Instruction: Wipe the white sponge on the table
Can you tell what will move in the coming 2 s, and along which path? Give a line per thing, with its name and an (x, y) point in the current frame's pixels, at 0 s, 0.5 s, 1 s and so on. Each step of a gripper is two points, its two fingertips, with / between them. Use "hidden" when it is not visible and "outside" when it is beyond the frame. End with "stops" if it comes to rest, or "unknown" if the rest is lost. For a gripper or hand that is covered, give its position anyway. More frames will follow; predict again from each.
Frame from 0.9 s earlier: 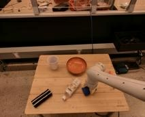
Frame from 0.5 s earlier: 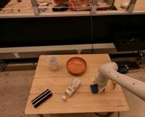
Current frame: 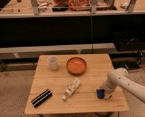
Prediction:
white sponge: (104, 93) (99, 98) (92, 97) (89, 88) (96, 87)
robot's right gripper: (103, 95)/(102, 94) (98, 105)/(97, 103) (91, 99)/(90, 98) (87, 91)/(86, 89) (94, 89)/(93, 87)

